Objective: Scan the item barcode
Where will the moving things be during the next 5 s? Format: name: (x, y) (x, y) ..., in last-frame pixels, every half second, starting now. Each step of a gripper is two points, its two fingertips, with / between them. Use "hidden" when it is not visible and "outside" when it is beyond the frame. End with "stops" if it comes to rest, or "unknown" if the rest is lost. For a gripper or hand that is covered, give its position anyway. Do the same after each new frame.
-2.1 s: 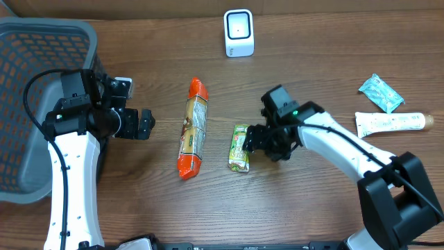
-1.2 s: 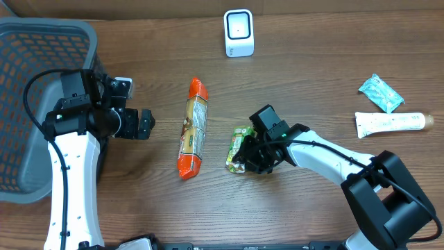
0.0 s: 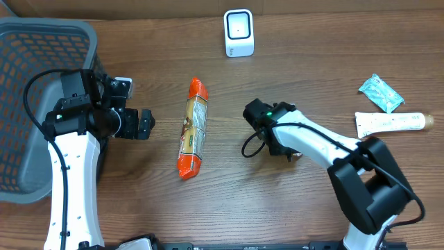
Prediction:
green snack packet: (289, 135) (286, 138) (282, 141) (279, 144) (275, 145) (264, 144) (234, 120) (235, 100) (249, 61) (267, 14) (264, 21)
robot's right gripper: (297, 145)/(299, 145) (274, 158)/(290, 151) (266, 145)/(299, 137) (269, 156)/(299, 145) (278, 160)/(291, 155) (265, 163)/(274, 159) (238, 140)/(243, 137) (243, 118)/(245, 117) (255, 74)/(260, 73) (287, 40)/(294, 39) (275, 52)/(281, 51)

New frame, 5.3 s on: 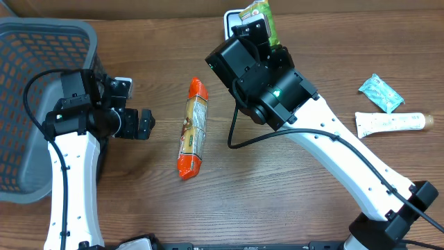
green snack packet: (262, 25) hidden (269, 7) (265, 8) (259, 8) (252, 9) (250, 8) (247, 34) (319, 19) (382, 84) (391, 104)
teal wipes packet: (382, 93) (382, 93) (382, 93) (382, 93) (382, 93) (382, 93) (382, 93) (382, 93) (382, 93) (381, 92) (377, 83)
robot's right gripper: (278, 53)/(284, 51) (303, 3)/(309, 3) (285, 5)/(289, 3) (272, 26)/(275, 24) outside (261, 22)/(263, 20) (260, 19)/(262, 17) (260, 37)/(261, 35) (309, 49)/(312, 48) (392, 95)/(394, 97) (380, 100)/(397, 121)

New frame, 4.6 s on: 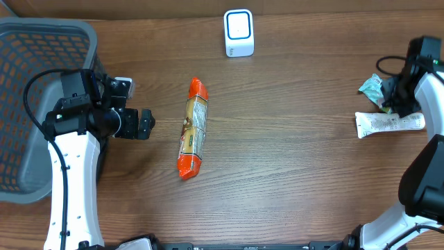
spaghetti pack with orange ends: (193, 128) (193, 128) (193, 128) (193, 128) (192, 128) (193, 128) (194, 128) (196, 129) (202, 130) (217, 125) (258, 118)
teal wipes packet: (381, 92) (376, 80) (374, 76) stops
robot's right gripper: (391, 103)/(393, 105) (382, 95)/(400, 116) (303, 70)/(328, 84) (205, 118)/(230, 120) (189, 135)/(211, 133) (216, 140)/(234, 140) (179, 139)/(209, 133) (190, 148)/(203, 145) (199, 145)/(202, 145) (218, 138)/(220, 138) (270, 129)/(273, 127)

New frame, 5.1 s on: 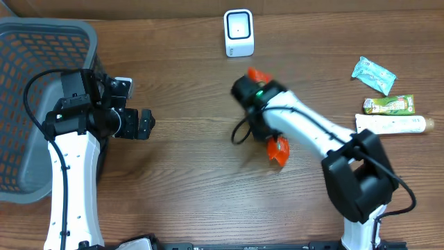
spaghetti pack with orange ends: (268, 117) (248, 134) (248, 135) (247, 135) (246, 135) (244, 135) (268, 124) (255, 129) (248, 134) (245, 136) (244, 138)
robot's right gripper: (273, 131)/(277, 129) (243, 155)/(257, 144) (240, 132)/(267, 123) (256, 151)/(279, 146) (248, 158)/(264, 153) (254, 158)/(255, 157) (284, 143)/(286, 142) (264, 150)/(266, 149) (241, 179)/(253, 166) (242, 152)/(272, 136) (242, 164)/(267, 150)

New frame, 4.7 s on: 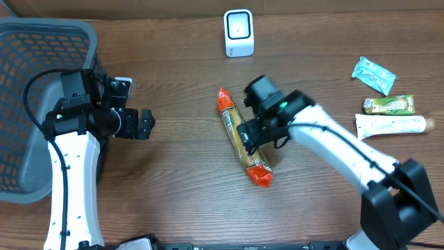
spaghetti pack with orange ends: (244, 138) (243, 138) (243, 139) (245, 124) (260, 52) (270, 28) (263, 23) (264, 26) (263, 25) (264, 23) (257, 23)
robot's right gripper: (245, 144)/(274, 130) (239, 167)/(263, 152) (248, 162)/(252, 160) (254, 158)/(256, 156) (274, 71)/(277, 70) (276, 38)/(279, 36) (275, 45)/(277, 43) (279, 46)/(281, 44) (278, 46)/(280, 44) (279, 42)/(281, 40) (265, 39)/(266, 37)

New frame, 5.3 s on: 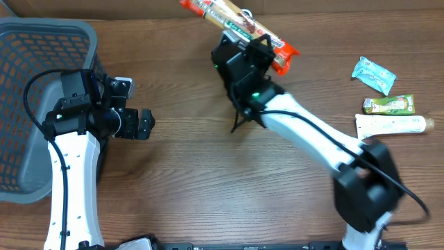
spaghetti pack with orange ends: (240, 28) (329, 62) (412, 138) (404, 148) stops
robot's right gripper: (269, 44)/(271, 41) (339, 79)/(343, 79) (397, 145)/(399, 148) (380, 134)/(398, 166) (399, 113)/(434, 145) (389, 133)/(424, 165) (390, 119)/(424, 147) (386, 105)/(427, 119) (353, 122)/(389, 124) (335, 139)/(371, 136) (329, 143)/(364, 140)

